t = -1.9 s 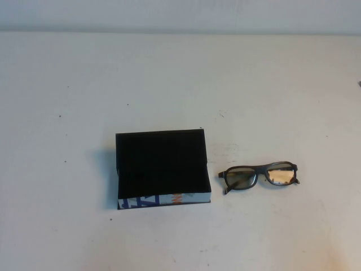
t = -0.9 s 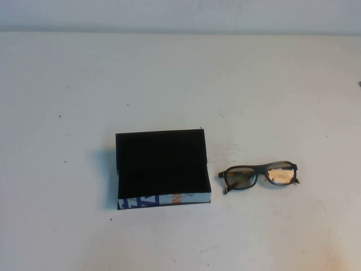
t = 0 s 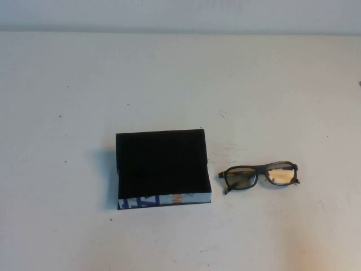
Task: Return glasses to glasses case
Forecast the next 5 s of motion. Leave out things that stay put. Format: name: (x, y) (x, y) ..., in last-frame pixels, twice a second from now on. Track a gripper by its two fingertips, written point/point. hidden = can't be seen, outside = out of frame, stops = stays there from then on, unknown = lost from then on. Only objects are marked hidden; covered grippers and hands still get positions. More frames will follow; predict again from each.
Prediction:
dark-framed glasses: (259, 176) (259, 176) (259, 176) (259, 176) (259, 176) (259, 176) (260, 178) (260, 180) (266, 181) (251, 171) (211, 178)
robot's right gripper: outside outside (313, 229)/(314, 229) (287, 193)/(287, 176) (280, 184)/(275, 163) (276, 184)/(270, 164) (276, 186)/(270, 166) (276, 186)/(272, 172) (277, 185)/(276, 182) (277, 173)/(275, 168) (188, 173)/(187, 169)

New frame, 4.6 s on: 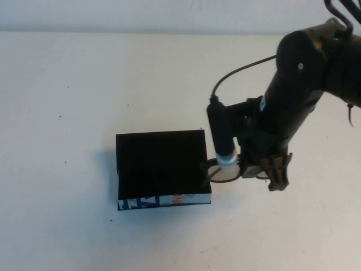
dark-framed glasses: (246, 169) (202, 180) (166, 189) (164, 190) (164, 190) (162, 180) (163, 183) (164, 187) (164, 187) (164, 184) (164, 182)
robot's right gripper: (260, 173)/(259, 169) (183, 175)/(182, 171) (180, 190)/(179, 186) (178, 192)/(176, 188) (178, 191)/(176, 187) (174, 181)/(173, 177) (176, 183)/(174, 179) (177, 188)/(176, 184) (178, 191)/(173, 176) (175, 139)/(175, 135) (176, 136)/(176, 136)

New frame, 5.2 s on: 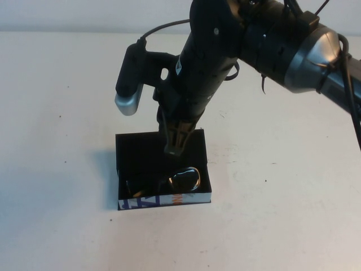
black glasses case with printed side: (163, 170) (163, 170) (163, 170) (163, 169) (163, 168) (163, 168) (164, 171) (163, 175) (162, 180) (160, 184) (160, 186)
robot's left gripper: outside outside (84, 207)/(84, 207) (155, 214)/(155, 214) (168, 207)/(168, 207) (172, 209)/(172, 209) (172, 209)/(172, 209) (171, 209)/(171, 209) (170, 208)/(170, 208) (170, 208)/(170, 208) (163, 193)/(163, 193)
robot's right gripper: (176, 136)/(176, 136) (173, 138)/(173, 138) (190, 119)/(190, 119) (176, 110)/(176, 110) (180, 109)/(180, 109) (181, 113)/(181, 113) (181, 127)/(181, 127) (185, 133)/(185, 133) (168, 144)/(168, 144) (180, 187)/(180, 187) (186, 184)/(186, 184)

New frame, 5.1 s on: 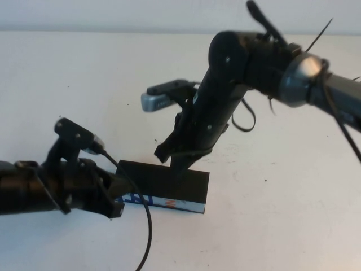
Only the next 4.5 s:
robot's left gripper: (160, 184)/(160, 184) (70, 119)/(70, 119) outside outside outside outside outside outside outside outside
robot's right gripper: (188, 174)/(188, 174) (236, 158)/(236, 158) (348, 225)/(348, 225) (341, 220)/(341, 220) (336, 238)/(336, 238) outside outside stops

